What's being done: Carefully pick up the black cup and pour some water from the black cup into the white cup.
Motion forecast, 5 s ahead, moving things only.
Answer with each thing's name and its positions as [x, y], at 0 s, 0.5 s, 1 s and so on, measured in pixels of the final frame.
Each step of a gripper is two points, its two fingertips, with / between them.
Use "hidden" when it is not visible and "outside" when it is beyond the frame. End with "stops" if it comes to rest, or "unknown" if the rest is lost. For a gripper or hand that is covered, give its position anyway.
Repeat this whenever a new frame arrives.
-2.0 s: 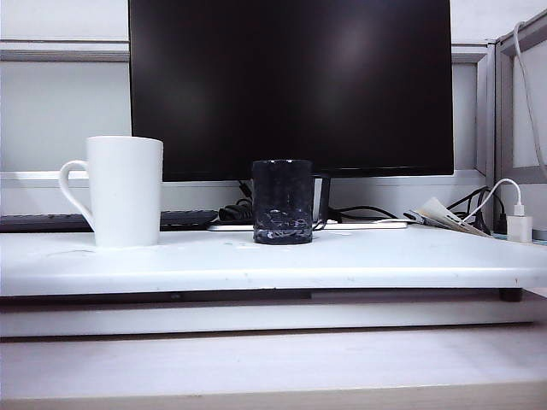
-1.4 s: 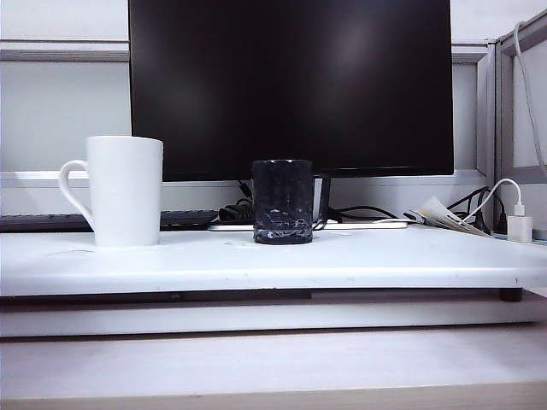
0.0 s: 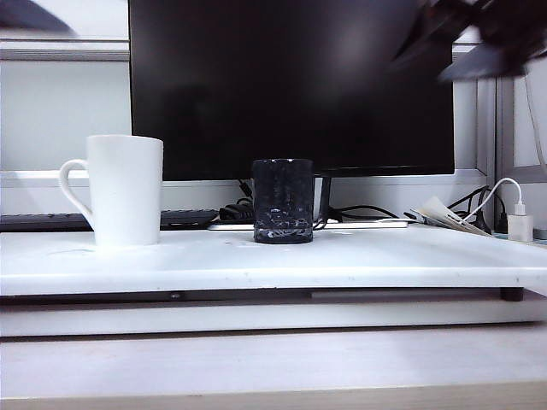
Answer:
black cup: [287, 202] [287, 202] [282, 201] [276, 201] [275, 201] [276, 200] [285, 81] [239, 20] [208, 101] [199, 102] [192, 98]
robot's left gripper: [62, 24]/outside [140, 157]/[200, 149] [154, 129]/[212, 119] [154, 132]/[211, 122] [152, 134]/[209, 125] [141, 161]/[201, 154] [94, 65]/[157, 61] [94, 68]/[153, 54] [18, 119]/[84, 118] [51, 127]/[113, 111] [50, 130]/[113, 113]
robot's right gripper: [396, 59]/[448, 73] [341, 163]/[388, 172] [306, 185]/[350, 190] [307, 193]/[334, 195] [295, 186]/[322, 189] [306, 185]/[309, 185] [317, 74]/[320, 75] [262, 15]/[265, 16] [235, 85]/[238, 84] [217, 71]/[220, 70] [201, 56]/[203, 55]

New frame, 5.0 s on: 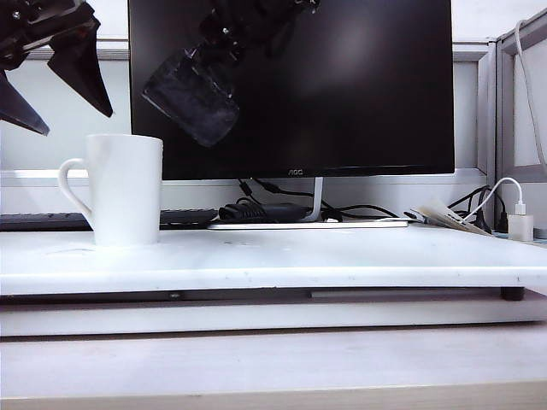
black cup: [191, 97] [189, 97] [183, 96] [186, 92] [188, 80] [184, 66] [176, 67] hidden [356, 56] [319, 171] [312, 199]
robot's left gripper: [50, 131]/[112, 114] [49, 133]/[111, 115] [46, 137]/[109, 120] [44, 139]/[108, 121] [44, 139]/[108, 122] [39, 140]/[103, 125] [40, 138]/[105, 123] [55, 56]/[112, 21] [82, 16]/outside [135, 100]/[181, 76] [181, 157]/[226, 134]
robot's right gripper: [201, 57]/[203, 55] [194, 55]/[195, 53] [176, 60]/[176, 58] [174, 43]/[174, 39] [168, 31]/[168, 28] [161, 18]/[161, 14] [199, 20]/[201, 18] outside [397, 33]/[401, 33] [357, 166]/[361, 166] [353, 188]/[356, 189]

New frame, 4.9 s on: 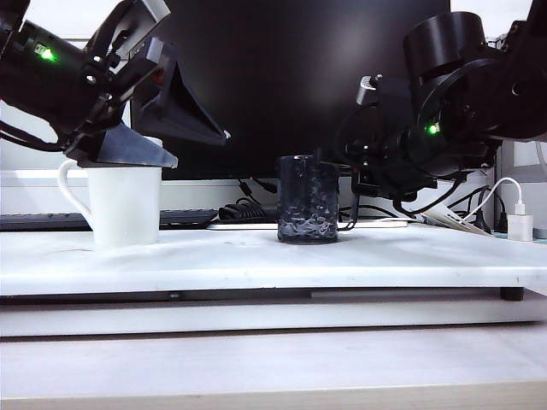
black cup: [313, 199] [307, 201] [302, 201] stops
robot's left gripper: [180, 160]/[225, 138] [185, 135]/[230, 110] [188, 125]/[231, 90] outside outside outside outside/[14, 175] outside outside outside outside
robot's right gripper: [353, 188]/[356, 189] [339, 197]/[373, 201] [346, 150]/[385, 153] outside outside outside/[543, 13] [503, 156]/[538, 167] outside outside outside outside

